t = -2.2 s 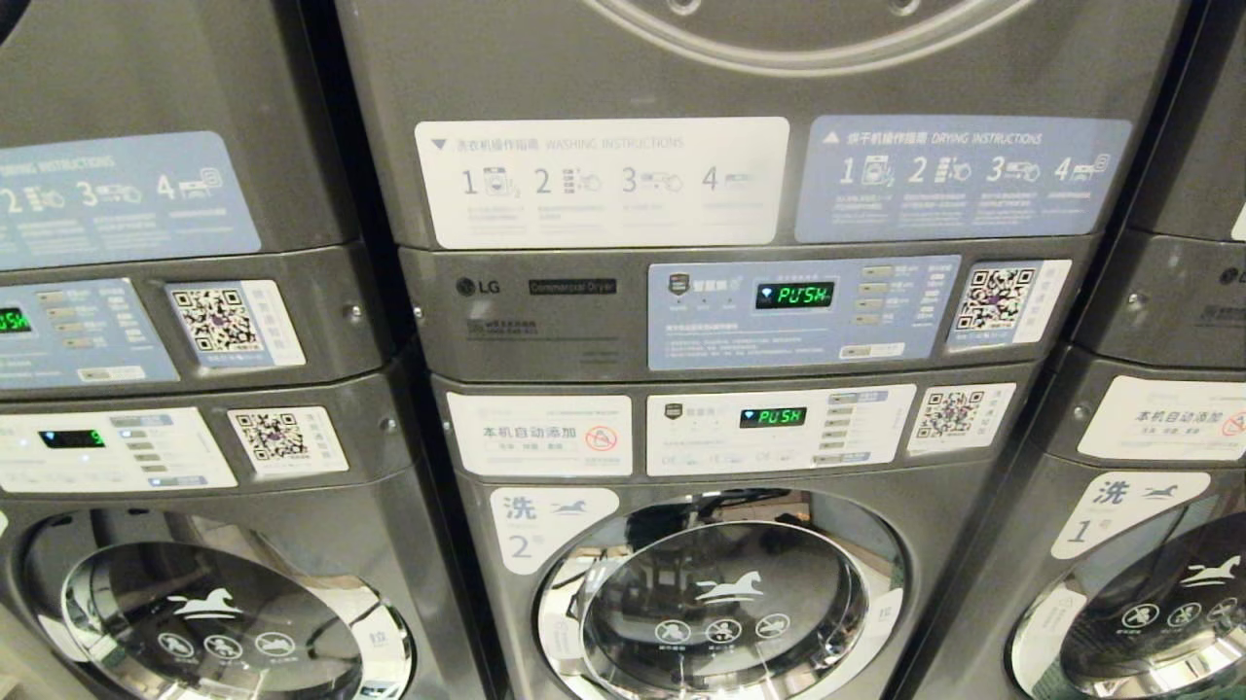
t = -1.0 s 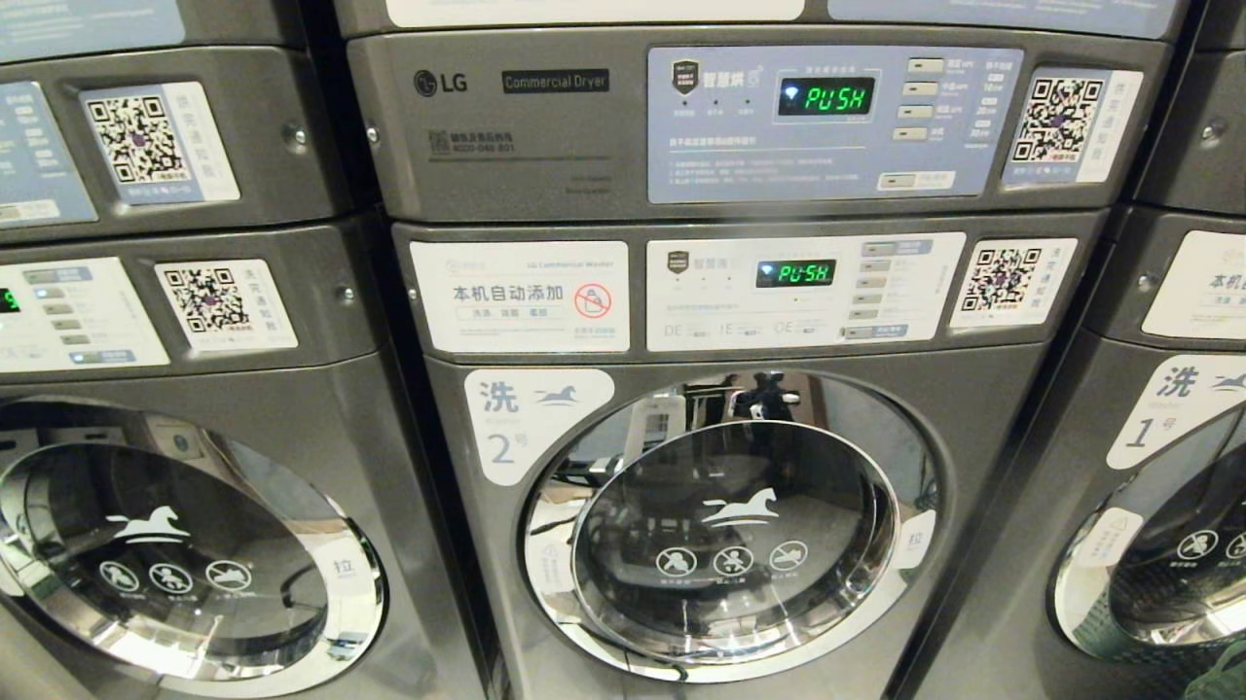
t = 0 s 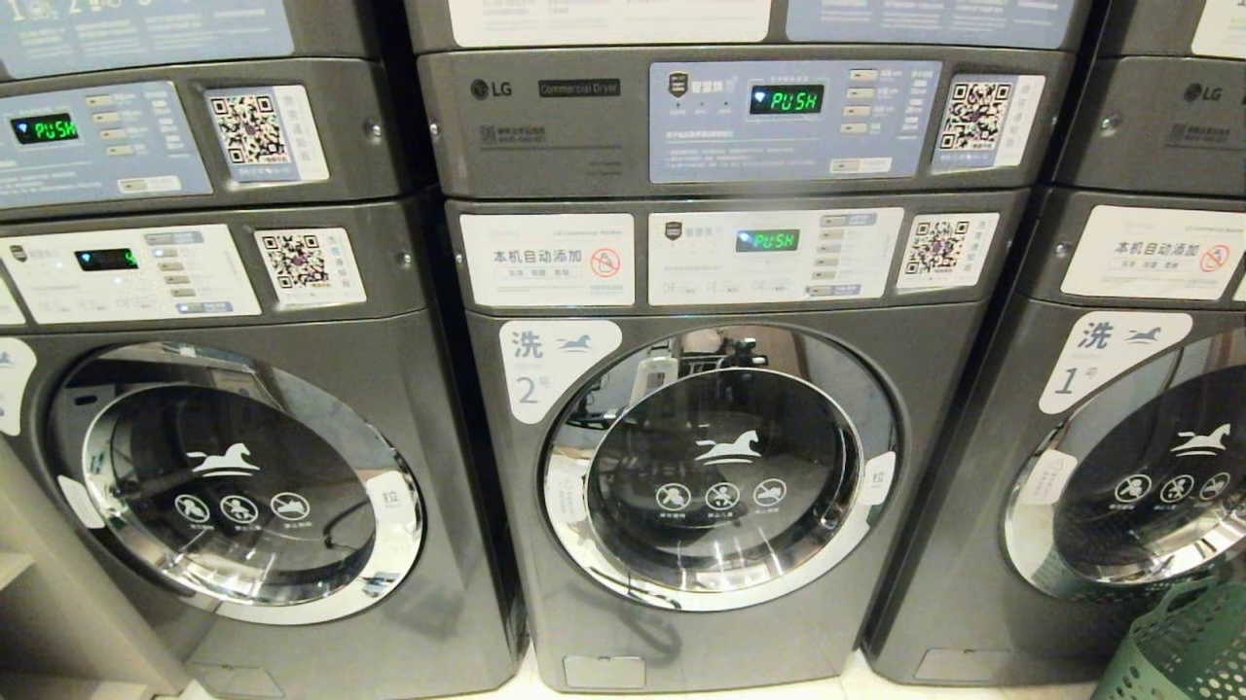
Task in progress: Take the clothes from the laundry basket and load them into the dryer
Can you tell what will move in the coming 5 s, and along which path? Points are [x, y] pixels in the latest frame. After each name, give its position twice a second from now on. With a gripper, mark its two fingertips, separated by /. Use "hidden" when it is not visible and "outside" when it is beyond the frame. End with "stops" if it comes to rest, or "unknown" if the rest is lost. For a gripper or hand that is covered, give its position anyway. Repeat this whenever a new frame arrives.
olive green pants: hidden hidden hidden hidden hidden hidden [955, 692] [980, 677] [988, 658] [996, 639] [1007, 622]

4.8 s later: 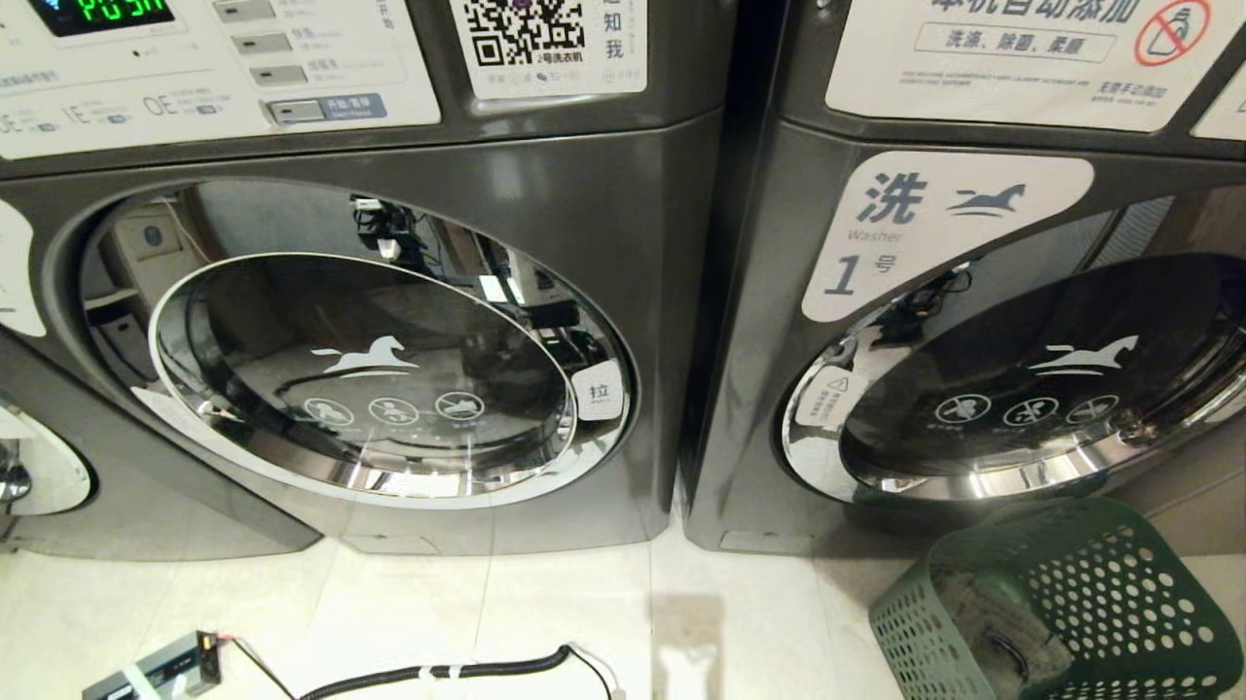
olive green pants: [1001, 628] [1010, 605] [1022, 582] stops
right gripper: outside outside outside outside outside outside [1174, 644]/[1197, 601] [1119, 612]/[1137, 557] [1076, 606]/[1088, 545] [1050, 604]/[1061, 544] [1025, 601]/[1035, 543]

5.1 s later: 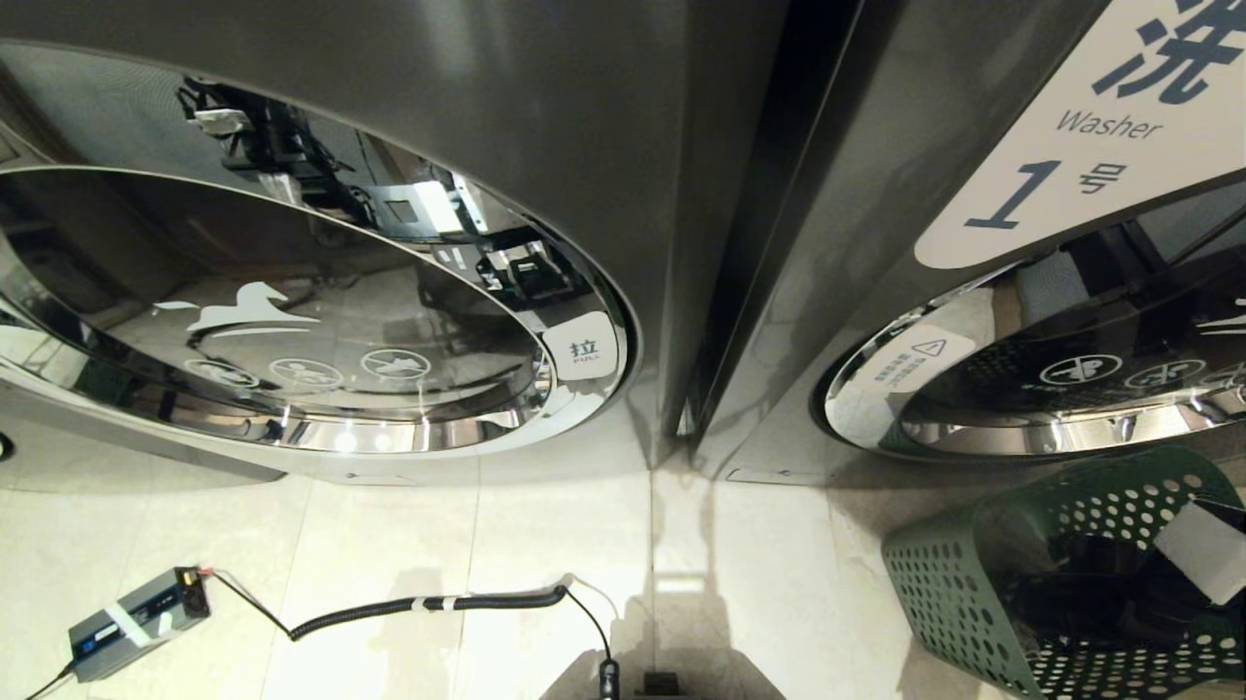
olive green pants: [1028, 574] [1028, 574] [1028, 574] [1034, 574] [1047, 577] [1064, 583] [1088, 586] [1118, 580] [1105, 575] [1094, 588] [1093, 608]
right gripper: [1022, 601]/[1032, 542] [1018, 596]/[1027, 549] [1017, 585]/[1023, 560] [1030, 578]/[1034, 566] [1059, 574]/[1063, 562] [1099, 568]/[1103, 556] [1155, 561]/[1159, 549] outside outside outside outside

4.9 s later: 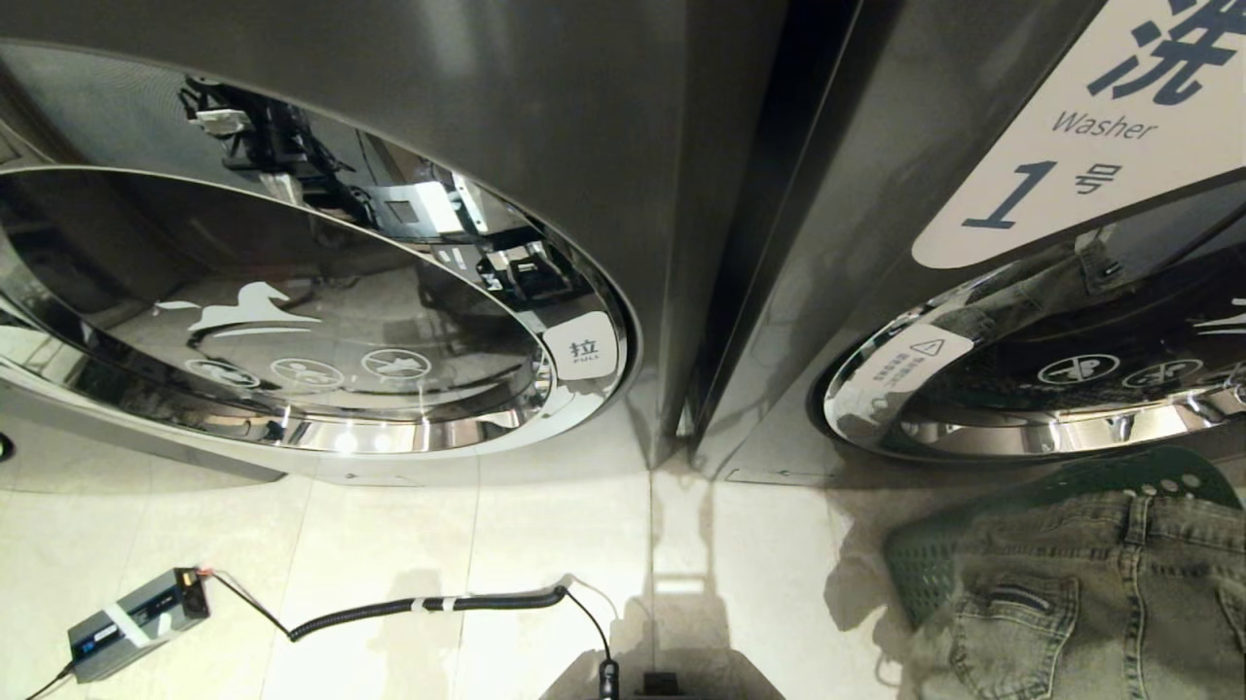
olive green pants: [1094, 607] [1083, 616] [1081, 617] [1079, 618] [1080, 618] [1084, 618] [1087, 619] [1082, 625] stops

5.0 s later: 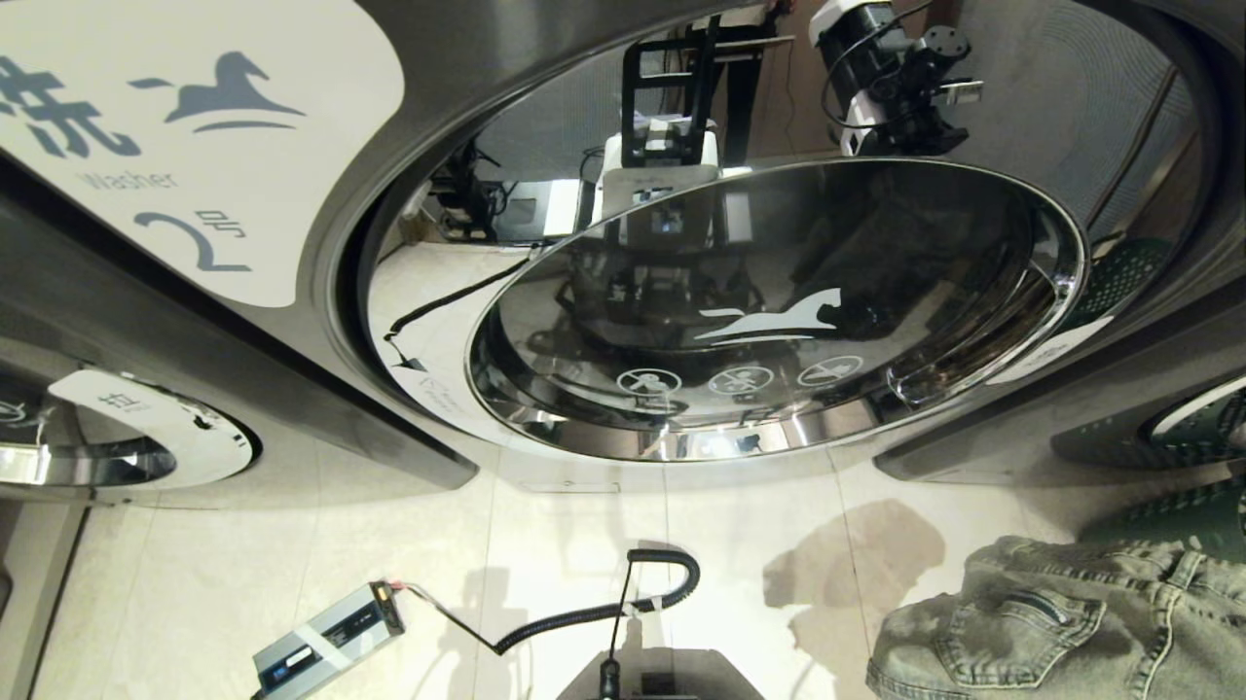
olive green pants: [1075, 626] [1071, 632] [1081, 643] [1091, 655] [1101, 661] [1113, 663] [1123, 666] [1126, 669] stops

